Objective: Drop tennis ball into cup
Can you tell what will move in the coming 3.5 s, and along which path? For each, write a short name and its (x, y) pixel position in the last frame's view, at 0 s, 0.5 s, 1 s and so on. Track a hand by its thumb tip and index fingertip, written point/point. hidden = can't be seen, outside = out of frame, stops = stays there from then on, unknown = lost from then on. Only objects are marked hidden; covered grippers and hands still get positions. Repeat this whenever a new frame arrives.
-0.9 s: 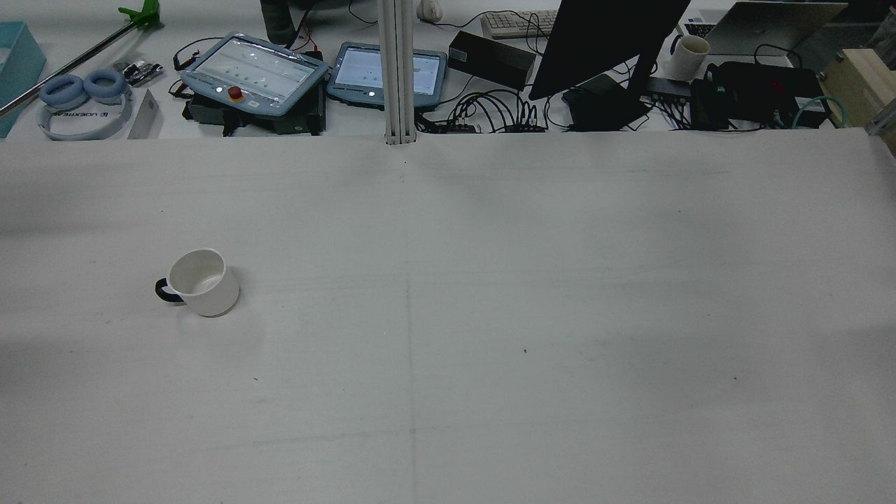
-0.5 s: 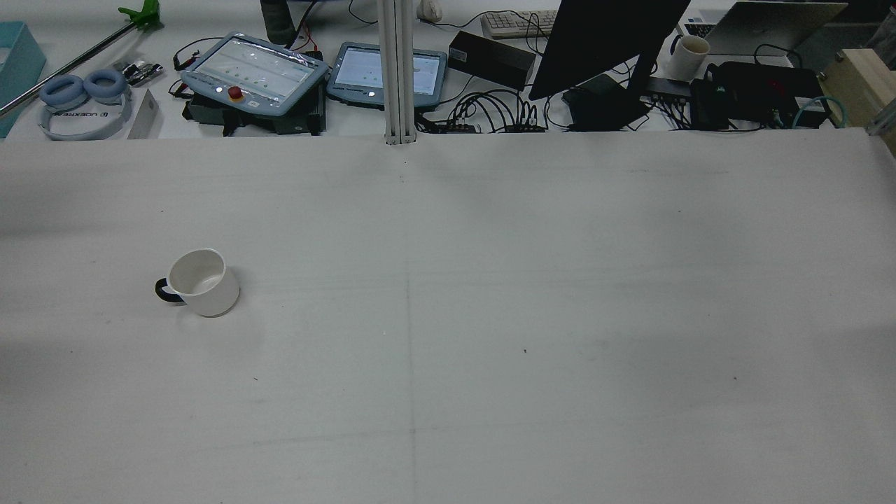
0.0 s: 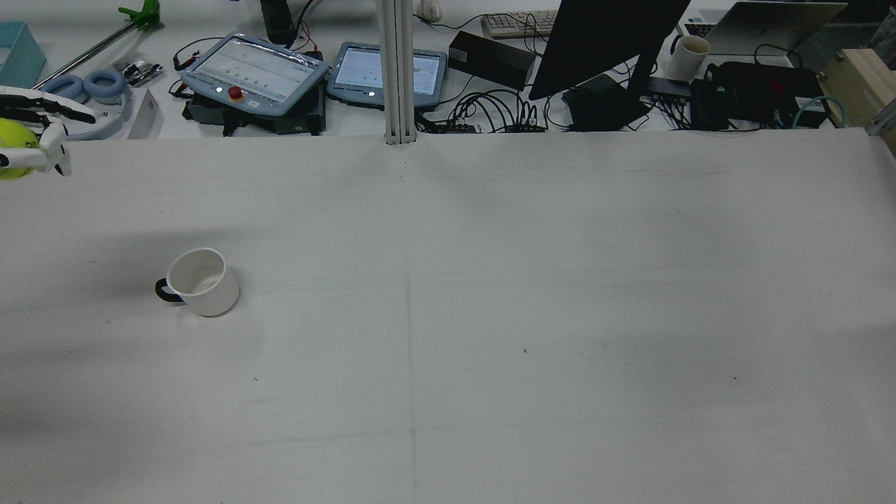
yellow tennis ball: (8, 148) (82, 180) (156, 211) (178, 223) (182, 235) (202, 282) stops
robot hand: (57, 161)/(95, 120) (128, 192)/(163, 152) (198, 223)/(231, 183) (217, 230)/(250, 191) (218, 225)/(240, 166) (198, 202)/(229, 154) (92, 109)/(112, 53) outside

